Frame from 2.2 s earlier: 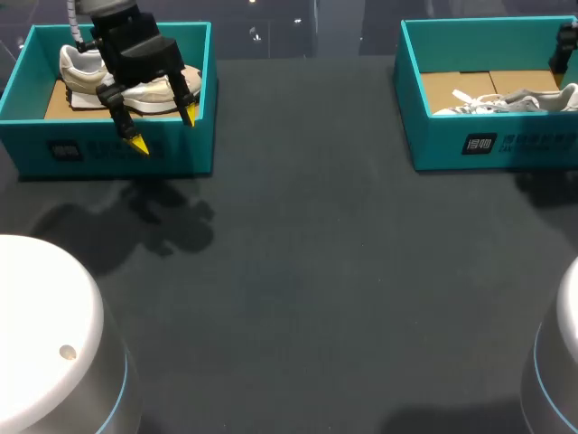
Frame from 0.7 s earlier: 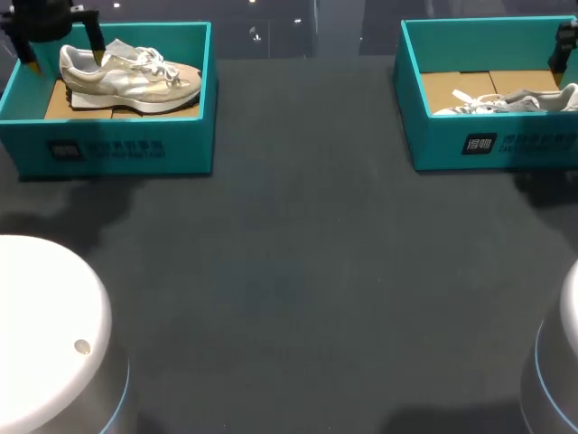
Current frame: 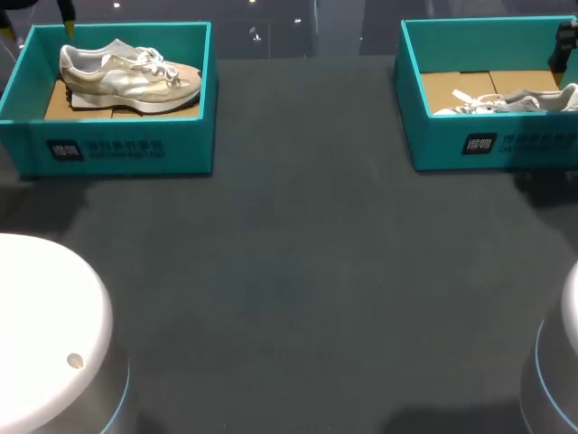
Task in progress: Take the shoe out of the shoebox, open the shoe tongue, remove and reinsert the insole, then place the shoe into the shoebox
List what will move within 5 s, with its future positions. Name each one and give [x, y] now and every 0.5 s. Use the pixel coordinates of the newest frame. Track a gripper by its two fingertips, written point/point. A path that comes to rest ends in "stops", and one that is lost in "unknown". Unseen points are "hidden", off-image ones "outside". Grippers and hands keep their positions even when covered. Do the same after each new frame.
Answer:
beige and white sneaker: [129, 80] [129, 80] [129, 80] [129, 80] [129, 80] [129, 80] [129, 80] [123, 77] [111, 45] [110, 14] [109, 5]
robot's left gripper: [65, 34]/[16, 39] [59, 36]/[13, 36] [72, 41]/[29, 39] [77, 54]/[42, 51] [78, 67]/[50, 64] [79, 76]/[52, 73] [74, 81]/[57, 79] [60, 77]/[52, 76] [47, 47]/[40, 46] [37, 13]/[28, 12] [31, 6]/[22, 4]

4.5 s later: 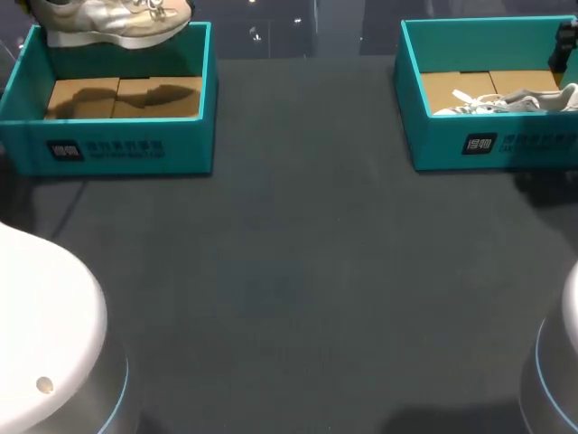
beige and white sneaker: [110, 14] [109, 5] [125, 1] [173, 24] [231, 67] [265, 111] [277, 140] [322, 201] [358, 254] [357, 267] [344, 274]
robot's left gripper: [37, 13]/[28, 12] [31, 6]/[22, 4] outside [83, 6]/[72, 4] [143, 65]/[133, 62] [167, 91]/[156, 87] [176, 125]/[165, 122] [239, 190]/[229, 188] [271, 242]/[262, 240] [269, 255]/[260, 253] [257, 261]/[248, 259]

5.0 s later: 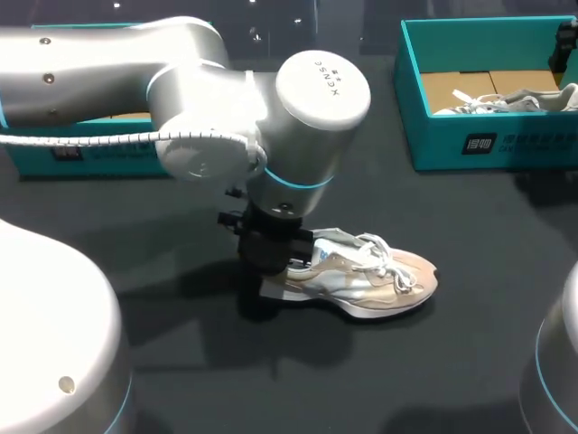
beige and white sneaker: [344, 274] [343, 279] [342, 284] stops
robot's left gripper: [257, 261]/[248, 259] [257, 269]/[248, 267] [256, 278]/[247, 276] [272, 279]/[243, 275] [279, 244]/[225, 253] [255, 227]/[202, 245] [241, 215]/[196, 247] [231, 228]/[198, 268] [220, 236]/[195, 282] [205, 248]/[192, 294] [205, 253]/[198, 298]

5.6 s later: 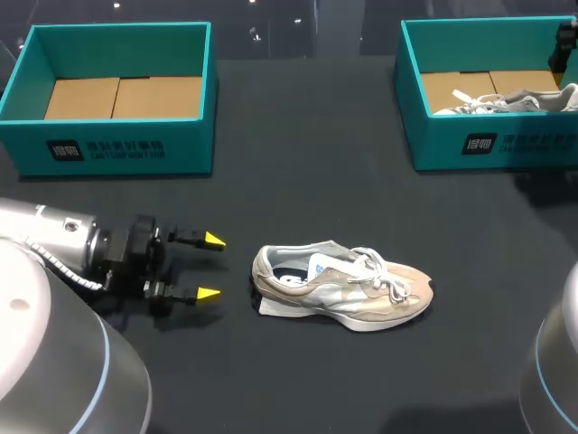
robot's left gripper: [223, 252]/[218, 294] [242, 252]/[239, 294] [252, 256]/[249, 296] [262, 259]/[258, 299] [275, 261]/[271, 301] [286, 264]/[282, 305] [295, 267]/[291, 303] stops
robot's right gripper: [556, 84]/outside [556, 84]/outside [556, 84]/outside [556, 84]/outside [556, 84]/outside [556, 84]/outside [556, 84]/outside [556, 84]/outside [556, 84]/outside [556, 84]/outside [509, 109]/[563, 106]

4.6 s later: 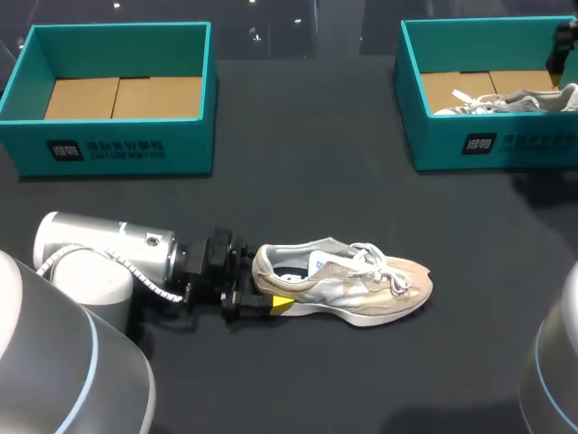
robot's right gripper: [553, 87]/outside [492, 119]/[547, 116] [412, 177]/[471, 176] [357, 215]/[418, 213] [323, 231]/[381, 226] [315, 257]/[370, 250] [303, 268]/[355, 258] [299, 274]/[348, 260] [304, 277]/[348, 258] [318, 275]/[356, 255] [329, 268]/[356, 254]

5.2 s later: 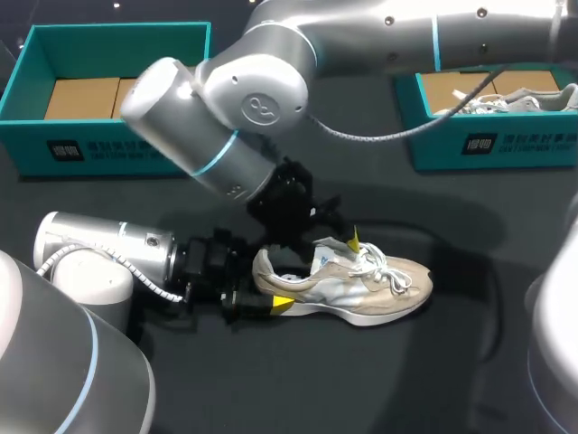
robot's right gripper: [330, 267]/[356, 254] [329, 274]/[351, 265] [344, 265]/[346, 264] [363, 248]/[364, 247] [374, 245]/[376, 245] [384, 242]/[386, 242] [401, 253]/[419, 244] [418, 250]/[437, 243] [400, 215]/[418, 206] [352, 223]/[353, 223] [325, 241]/[325, 241]

